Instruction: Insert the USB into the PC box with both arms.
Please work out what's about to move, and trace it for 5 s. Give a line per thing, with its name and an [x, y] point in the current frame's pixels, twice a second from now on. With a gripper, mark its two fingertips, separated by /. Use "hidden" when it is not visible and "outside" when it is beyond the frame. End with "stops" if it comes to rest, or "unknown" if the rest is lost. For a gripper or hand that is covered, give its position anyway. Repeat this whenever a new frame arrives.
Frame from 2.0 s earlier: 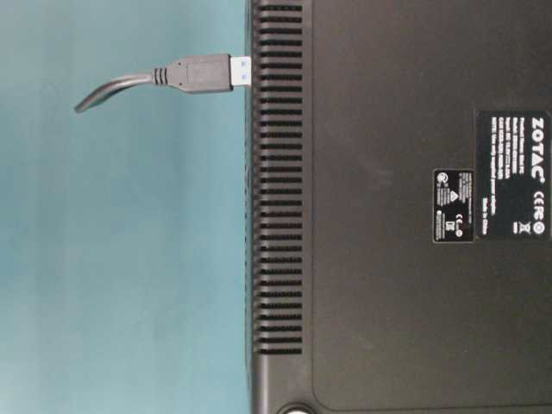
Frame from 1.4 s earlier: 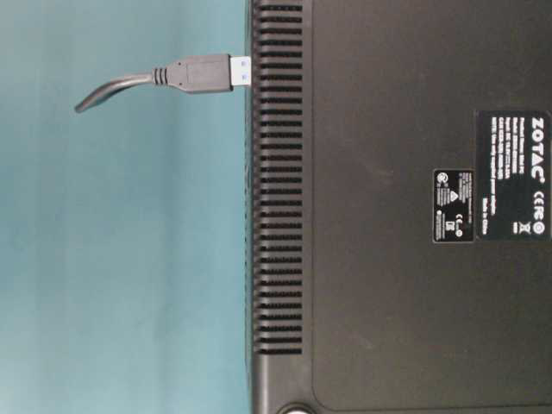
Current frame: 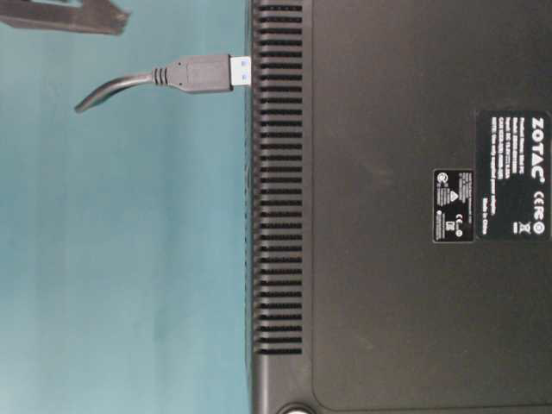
black USB cable plug: [205, 73] [205, 73] [205, 73] [205, 73] [205, 73] [205, 73] [203, 71] [159, 98] [168, 140] [180, 171] [195, 180]
black robot gripper: [109, 0]/[125, 23] [152, 42]/[167, 62] [173, 63]/[183, 78] [178, 70]/[191, 84] [183, 72]/[192, 83] [193, 76]/[206, 86] [188, 79]/[186, 81] [138, 103]/[140, 106] [148, 145]/[150, 146] [161, 177]/[163, 175] [175, 185]/[177, 183]

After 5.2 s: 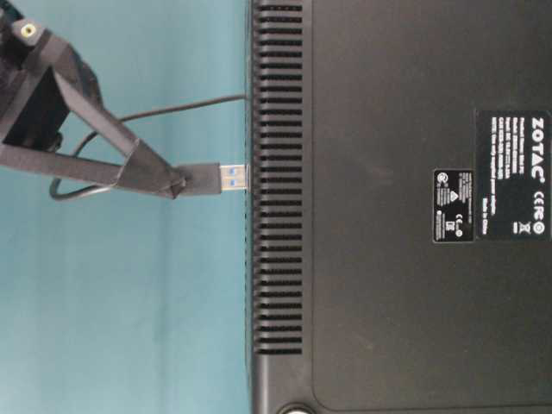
black USB cable plug: [202, 179] [202, 186] [204, 183] [204, 181] [204, 181] [211, 181] [216, 184] [219, 185] [220, 184] stops
black robot gripper: [181, 185]/[183, 183] [182, 196]/[184, 191] [183, 188]/[185, 186] [184, 187]/[185, 185] [185, 186]/[186, 184] [193, 188]/[195, 185] [200, 192]/[202, 189] [206, 195]/[208, 191] [207, 193]/[209, 190] [209, 192]/[211, 189] [210, 187]/[212, 185]

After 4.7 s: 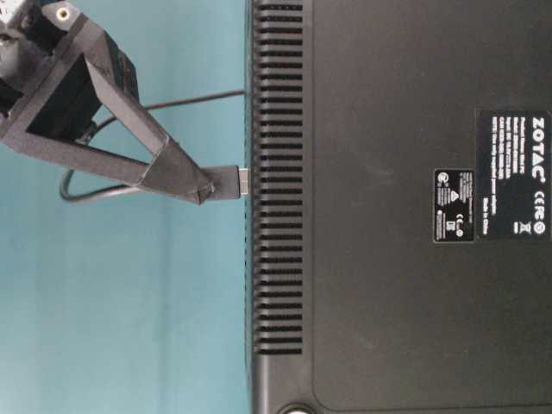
black robot gripper: [210, 191]/[211, 188] [210, 185]/[212, 182] [213, 188]/[215, 185] [215, 186]/[216, 183] [206, 177]/[204, 176] [196, 174]/[193, 172] [187, 181]/[187, 176] [178, 188]/[182, 180] [176, 193]/[182, 184] [179, 199]/[183, 189] [179, 201]/[184, 190]

